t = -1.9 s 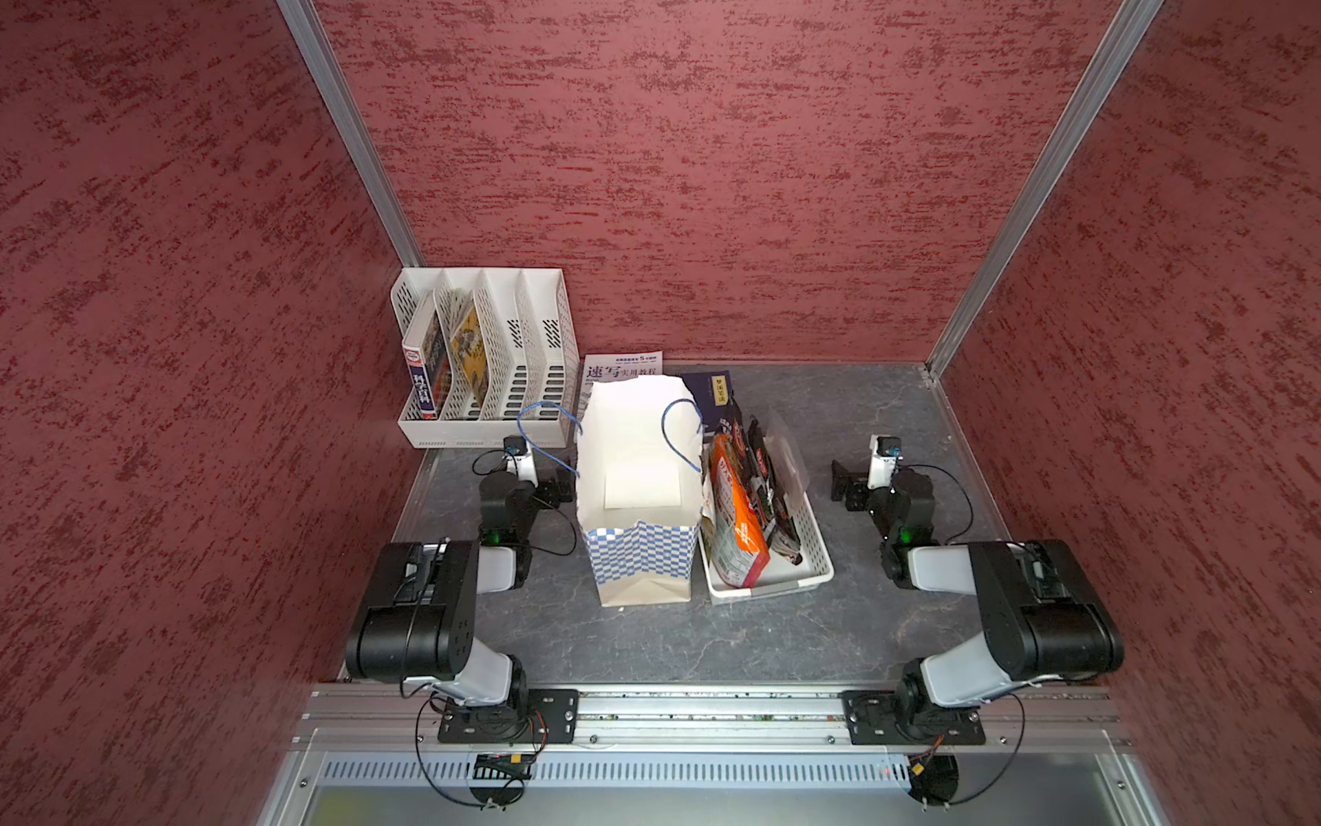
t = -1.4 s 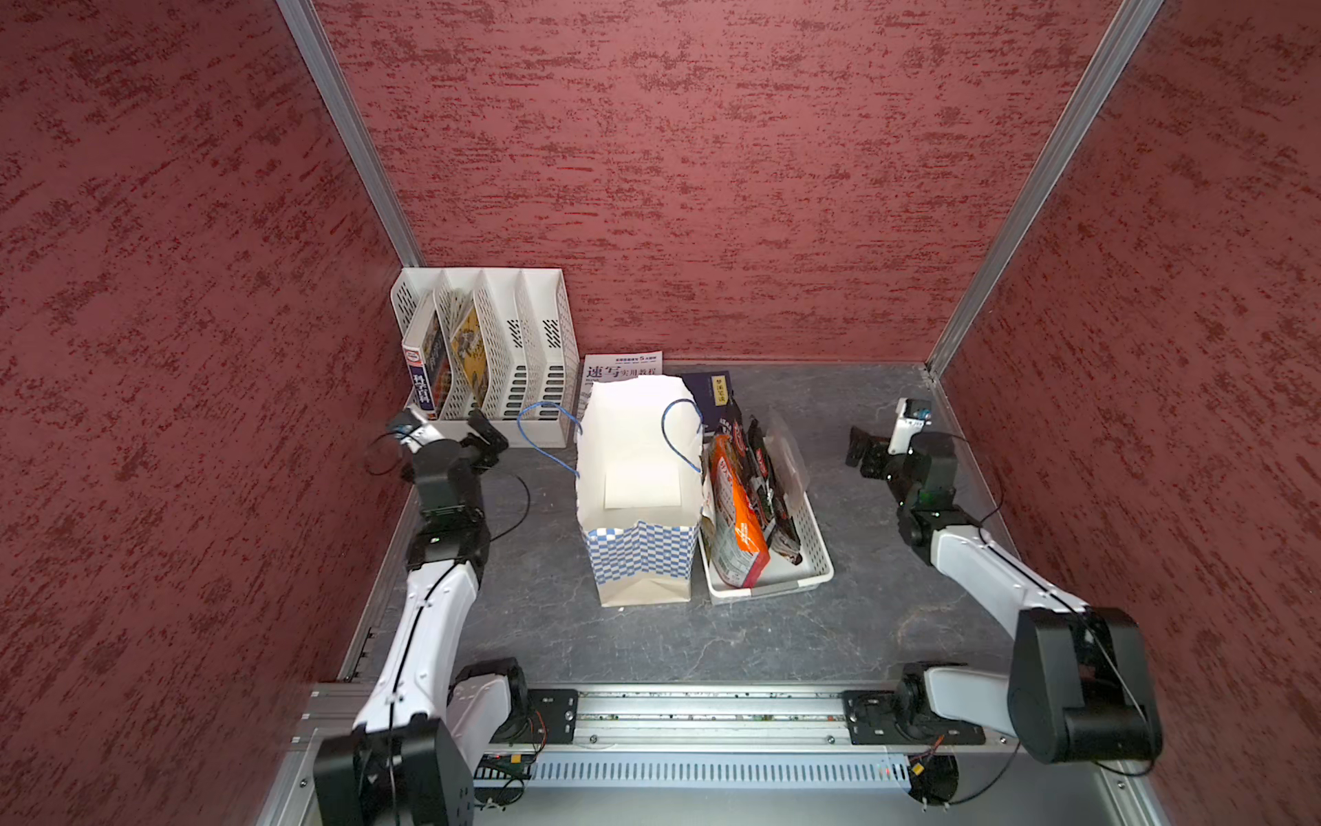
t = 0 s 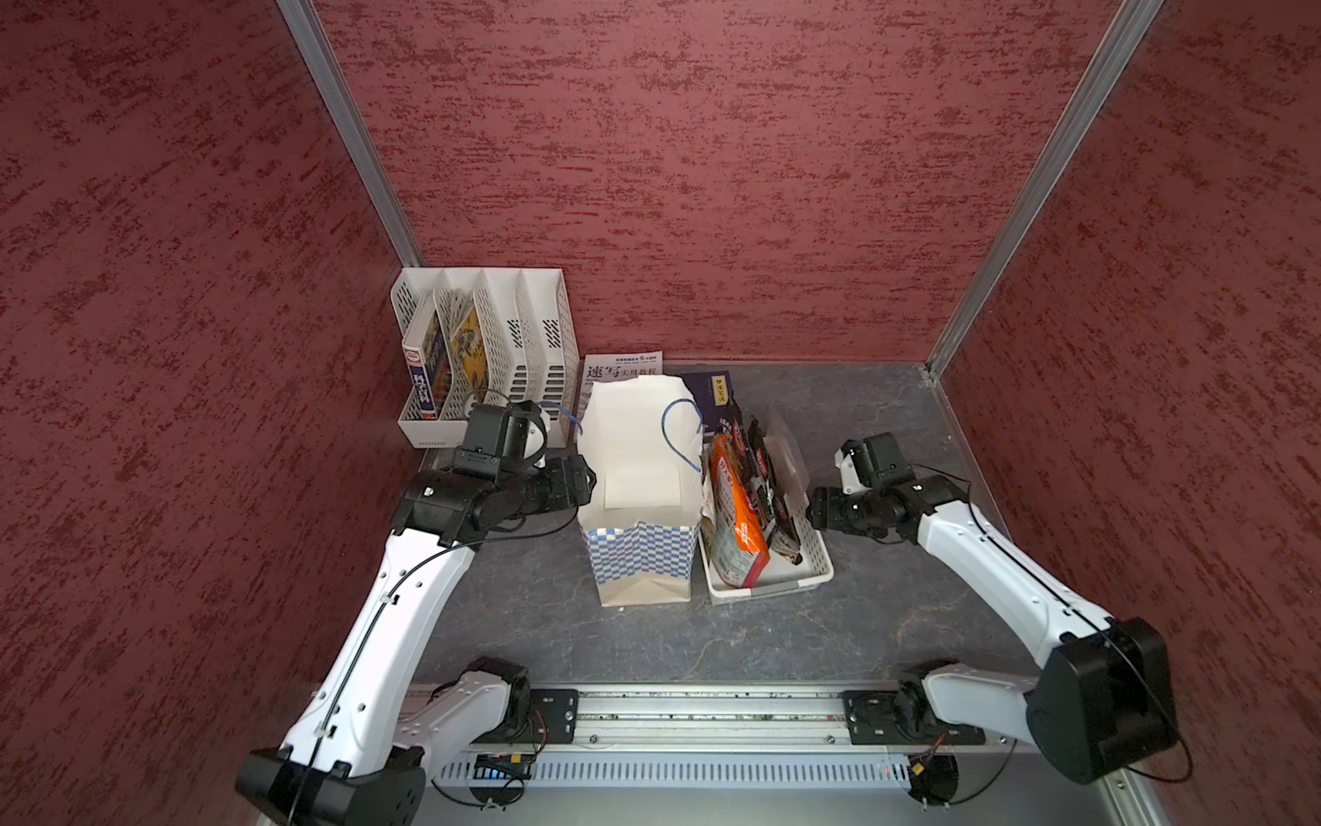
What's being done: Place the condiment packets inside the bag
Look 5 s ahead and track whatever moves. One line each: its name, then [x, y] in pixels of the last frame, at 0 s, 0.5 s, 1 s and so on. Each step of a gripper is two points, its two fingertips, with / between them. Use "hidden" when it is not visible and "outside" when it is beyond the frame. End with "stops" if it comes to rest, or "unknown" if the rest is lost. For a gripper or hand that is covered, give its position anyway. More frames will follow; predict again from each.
white plastic basket: [762, 518] [762, 518] [762, 518] [779, 509] [803, 498] stops
white and yellow packet: [714, 508] [714, 508] [714, 508] [734, 492] [762, 472] [758, 476] [759, 478] [748, 469] [688, 420] [629, 371] [626, 377]
orange packet: [737, 510] [737, 510] [737, 510] [760, 499] [786, 483] [782, 485] [787, 491] [790, 495] [785, 494] stops
purple and yellow packet: [751, 489] [751, 489] [751, 489] [777, 477] [807, 458] [802, 460] [805, 462] [807, 465] stops
black and red packet: [764, 487] [764, 487] [764, 487] [790, 482] [822, 474] stops
black and red packet: [776, 494] [776, 494] [776, 494] [801, 486] [832, 478] [826, 484] stops
clear plastic packet: [789, 463] [788, 463] [787, 463] [811, 459] [842, 454] [838, 454] [838, 454] [838, 454] [838, 454] [838, 454] hidden
robot's left gripper: [547, 488]/[595, 480] [574, 462]/[595, 455] [581, 460]/[582, 459] [576, 458]/[577, 458] [574, 466]/[575, 466] stops
robot's right gripper: [805, 515]/[842, 520] [794, 519]/[824, 521] [802, 514]/[815, 514] [833, 507]/[836, 507] [858, 478]/[892, 483] [773, 456]/[808, 451] [740, 450]/[771, 449] [754, 446]/[763, 447] [766, 390]/[767, 390] [671, 311]/[672, 311] [629, 391]/[630, 390]

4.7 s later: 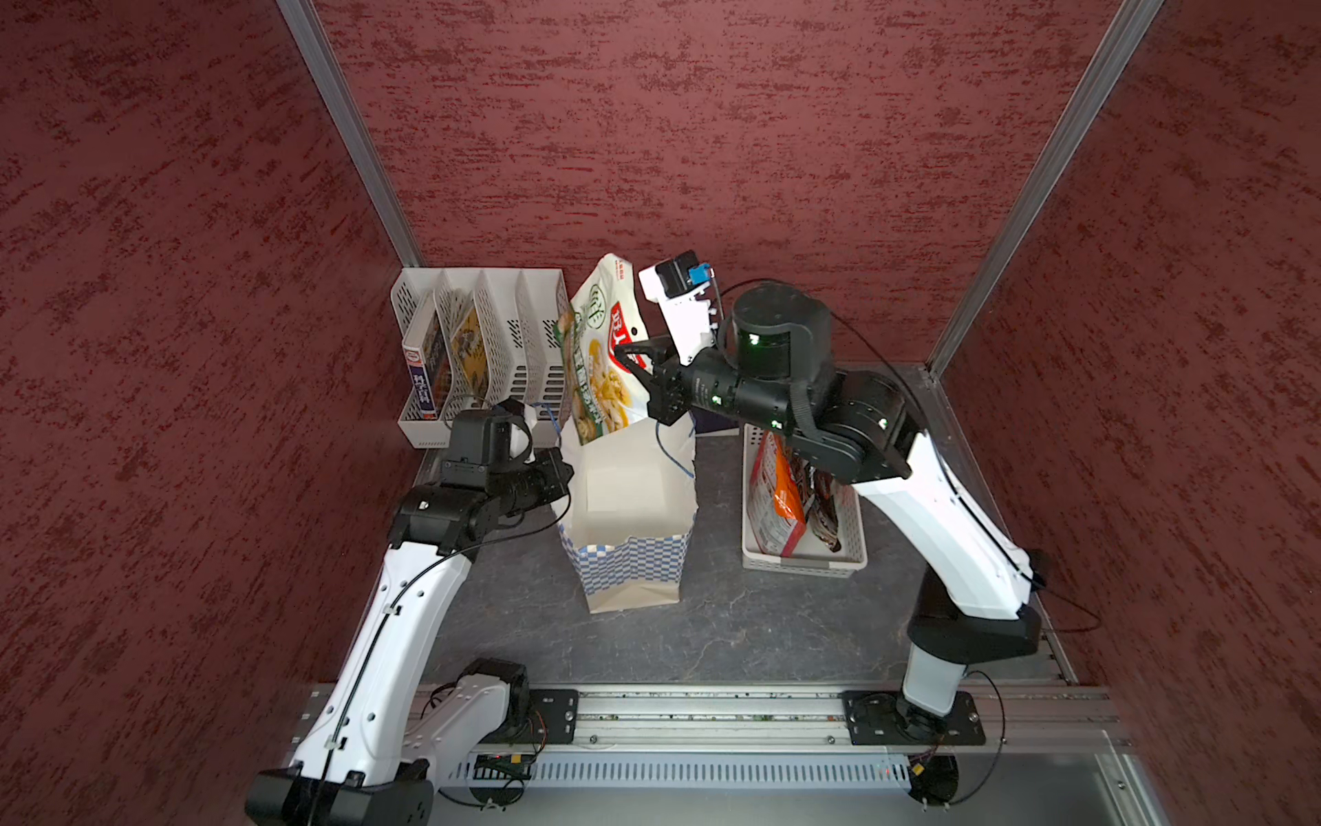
blue checkered paper bag: [627, 494] [626, 494] [625, 495] [625, 498] [627, 498] [639, 498] [679, 496] [654, 505] [644, 512] [634, 502] [598, 485]
white and yellow packet: [605, 351] [640, 395] [670, 435] [673, 465] [653, 488] [632, 494] [658, 496] [639, 496] [639, 501] [647, 493] [633, 478]
orange packet: [778, 491] [778, 491] [778, 491] [778, 491] [778, 491] [778, 490] [781, 486] [781, 485] [782, 485] [775, 462] [759, 423]
robot's left gripper: [571, 471]/[572, 471] [570, 471]/[570, 470] [564, 472]/[565, 472] [573, 475]/[574, 475] [570, 474]/[571, 474] [571, 468]/[572, 468] [650, 444]/[651, 444] [624, 440]/[625, 440] [638, 450]/[639, 450] [668, 455]/[669, 455] [589, 428]/[589, 428]
robot's right gripper: [621, 347]/[623, 346] [646, 408]/[647, 407] [666, 420]/[667, 420] [673, 428]/[674, 428] [670, 442]/[686, 441] [755, 425]/[792, 425] [764, 461]/[799, 462] [782, 463]/[785, 463] [783, 462]/[785, 463] [787, 462]/[789, 462] [768, 422]/[770, 422]

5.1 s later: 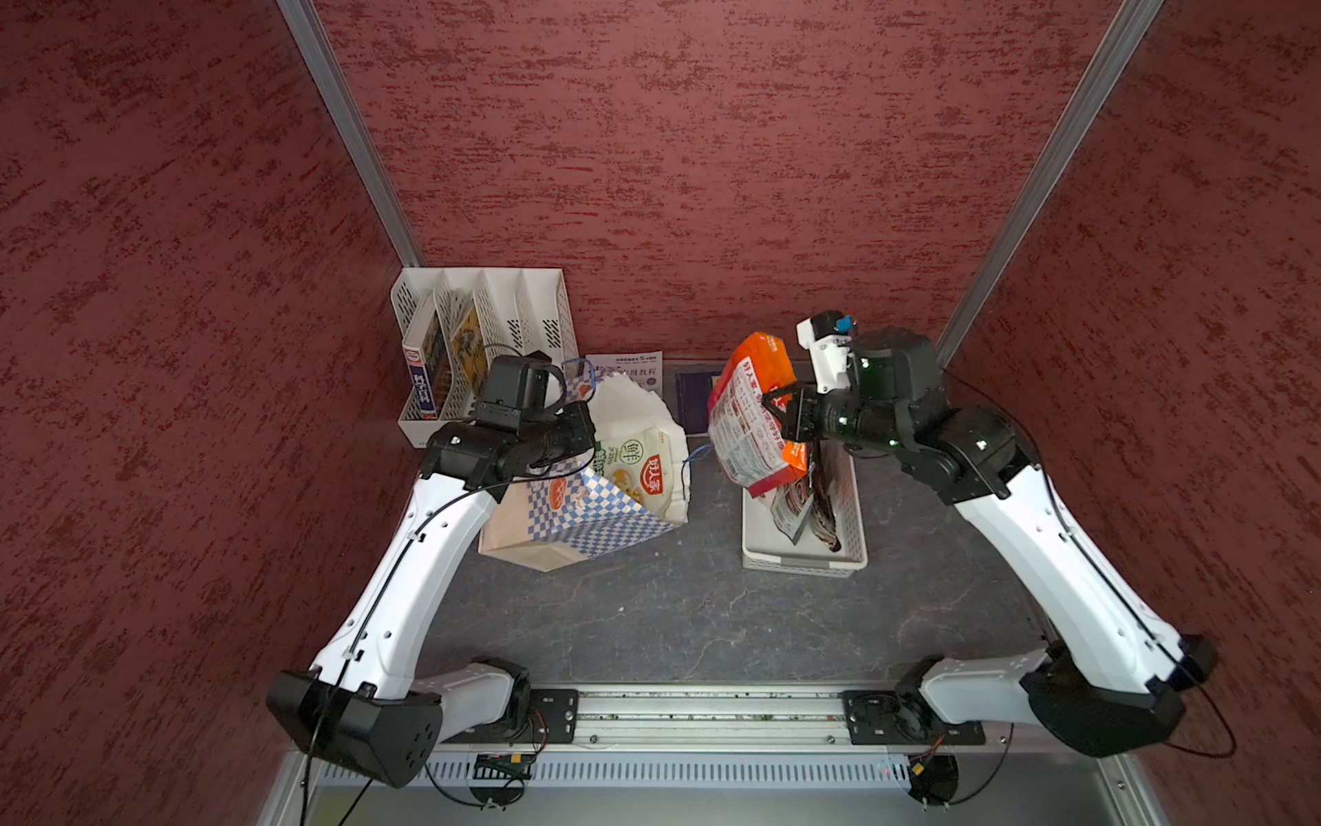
blue checkered paper bag: [590, 481] [611, 496] [612, 494] [613, 494] [607, 491] [605, 491] [609, 489] [609, 491] stops
white and yellow packet: [630, 475] [656, 487] stops
orange packet: [755, 415] [652, 390] [655, 426] [671, 440] [652, 444] [648, 450] [648, 460] [652, 481] [656, 485] stops
robot's right gripper: [762, 401]/[764, 401] [670, 379]/[671, 379] [662, 426]/[664, 425] [671, 427]/[672, 428] [641, 433]/[642, 434] [643, 440]/[644, 441] [659, 442]/[663, 448] [677, 449]/[690, 461] [721, 447]/[755, 453] [746, 433]/[784, 436] [750, 422]/[781, 425]

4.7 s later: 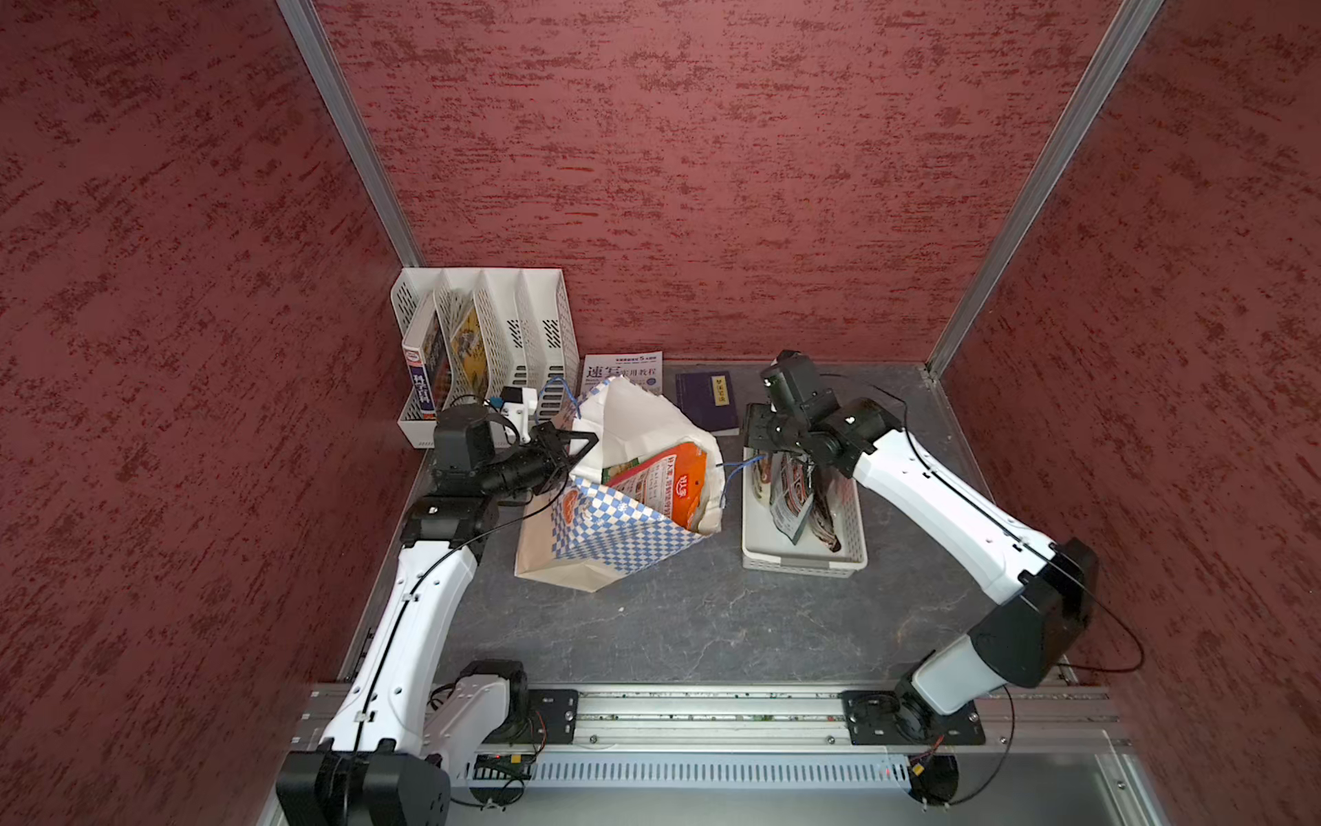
orange packet: [658, 489] [660, 489] [660, 489] [660, 489] [660, 489] [665, 491] [673, 494] [681, 497] stops
purple and yellow packet: [768, 471] [768, 471] [769, 469] [774, 424] [731, 392] [682, 414] [667, 447] [652, 481] stops
robot's right gripper: [746, 424]/[780, 427] [749, 429]/[778, 432] [760, 445]/[783, 448] [782, 437]/[783, 437] [746, 384]/[747, 384] [678, 430]/[680, 430] [662, 461]/[663, 461] [630, 466]/[639, 475] [681, 434]/[713, 451] [718, 479]/[752, 486] [710, 491]/[736, 499]

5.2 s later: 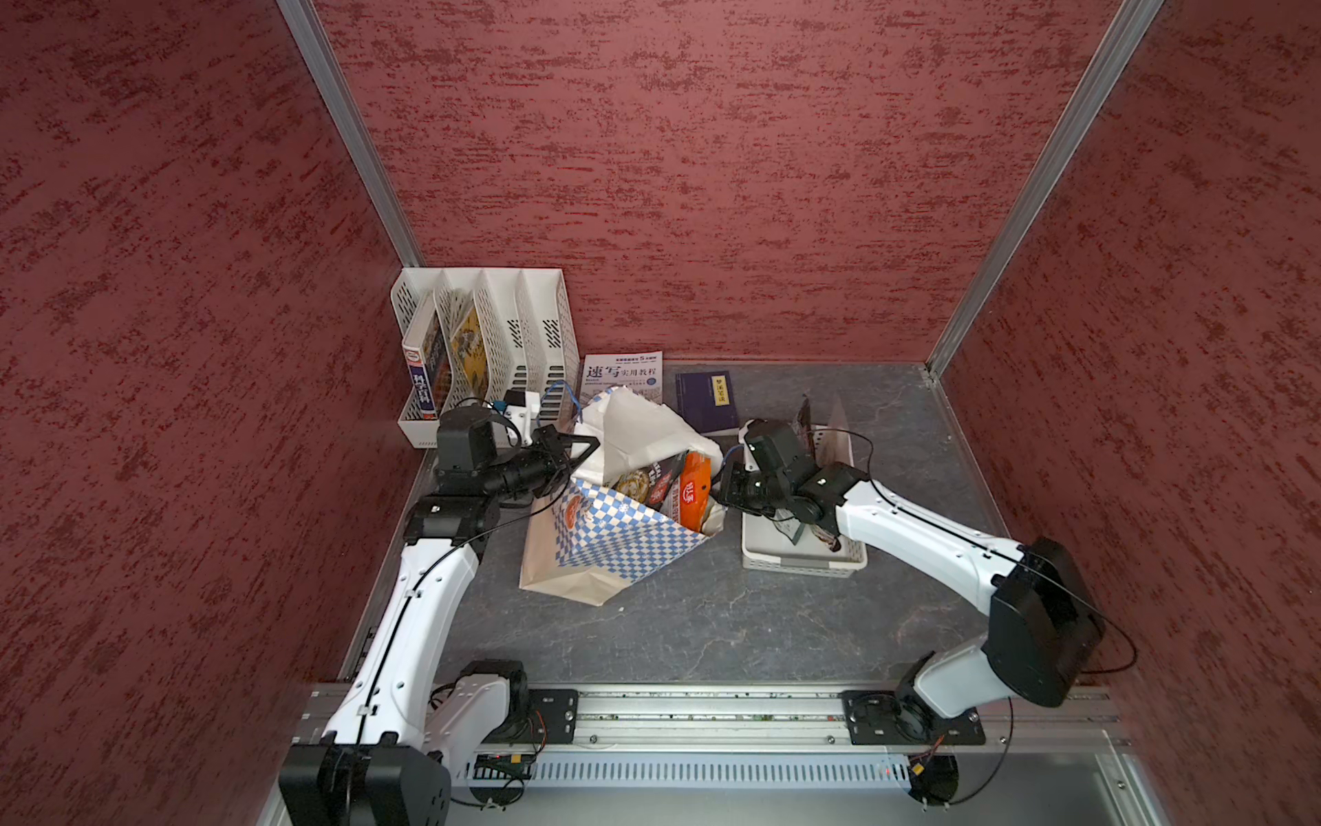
blue checkered paper bag: [623, 500] [638, 491] [653, 483] [651, 473] stops
orange packet: [687, 494] [692, 486] [696, 478] [690, 470] stops
black and red packet: [790, 487] [790, 487] [790, 487] [790, 487] [790, 487] [790, 487] [789, 485] [796, 442] [804, 399] [811, 355] [680, 363]
black and red packet: [824, 487] [824, 487] [824, 487] [824, 487] [824, 487] [824, 487] [824, 487] [819, 490] [815, 493] [811, 496] [781, 503]
robot's right gripper: [707, 488]/[723, 494] [704, 459]/[706, 459] [714, 444]/[715, 444] [717, 442]/[738, 445] [751, 439]/[792, 440] [774, 462]/[814, 462] [769, 464]/[806, 464] [768, 462]/[803, 461] [797, 469]/[800, 469] [808, 371]/[810, 371] [665, 358]/[667, 356]

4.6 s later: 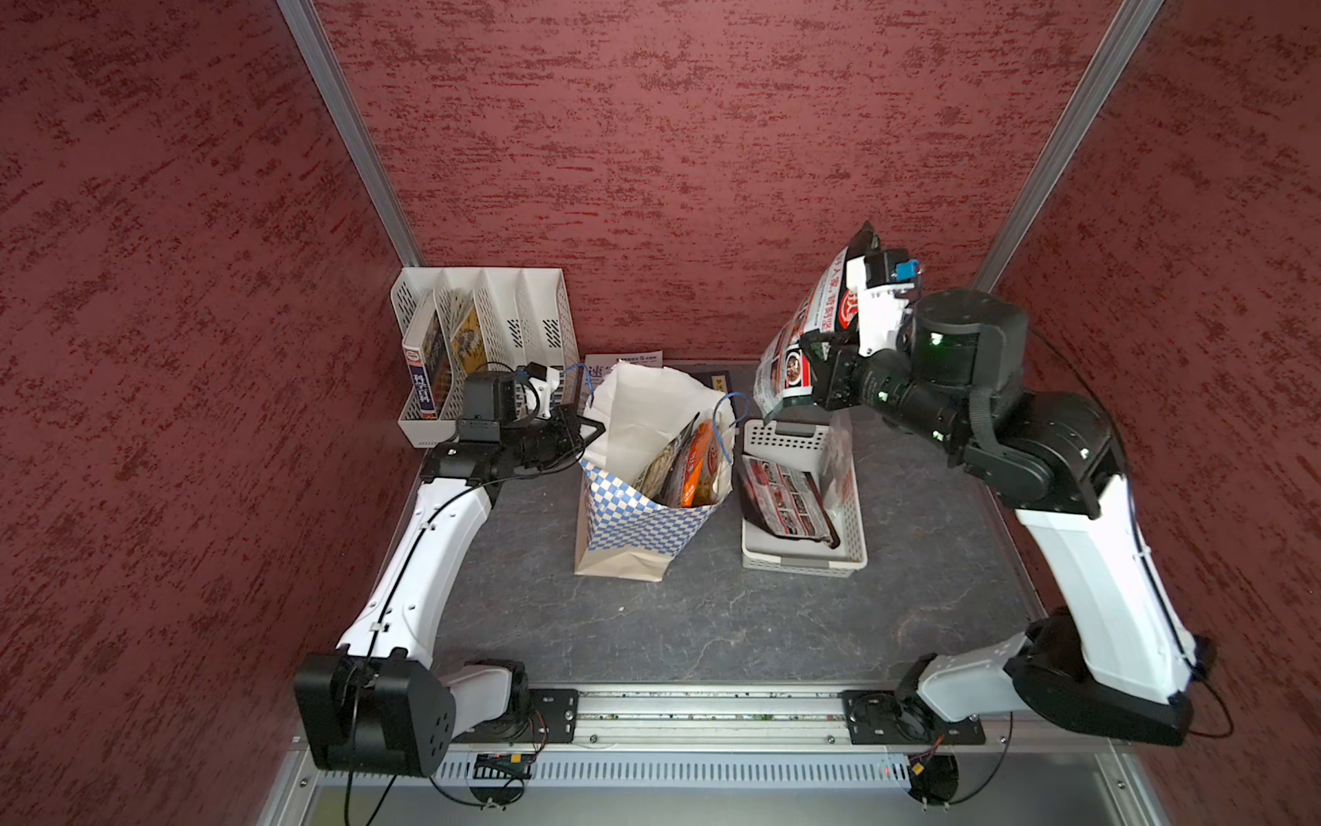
blue checkered paper bag: [652, 469] [652, 469] [650, 469] [648, 469] [636, 473] [627, 477] stops
white and yellow packet: [706, 469] [706, 469] [706, 469] [706, 469] [687, 477] [673, 477] [663, 463] stops
orange packet: [694, 467] [694, 467] [694, 467] [691, 469] [673, 477] [654, 481] [640, 473] stops
purple and yellow packet: [669, 465] [669, 465] [673, 469] [671, 471] [654, 475] [638, 475] [630, 452] stops
black and red packet: [815, 326] [646, 372] [644, 417] [630, 440] [621, 460] [611, 465] [588, 463] stops
black and red packet: [784, 500] [780, 504] [780, 504] [780, 504] [780, 504] [780, 504] [780, 504] [780, 504] [786, 502] [765, 411] [743, 320]
robot's left gripper: [603, 429]/[603, 429] [602, 429]/[603, 428] [602, 429]/[602, 429] [601, 429]/[601, 428] [587, 441]/[587, 440] [578, 445]/[585, 440] [551, 453]/[584, 436] [557, 449]/[595, 435] [561, 452]/[600, 439] [563, 461]/[597, 452] [571, 458]/[579, 456]
robot's right gripper: [801, 341]/[803, 341] [646, 379]/[647, 378] [622, 399]/[624, 398] [611, 419]/[612, 419] [602, 440]/[606, 439] [599, 447]/[630, 437] [707, 474]/[759, 446] [703, 512]/[748, 483] [751, 482]/[761, 479] [795, 453]/[796, 453] [791, 294]/[792, 294]

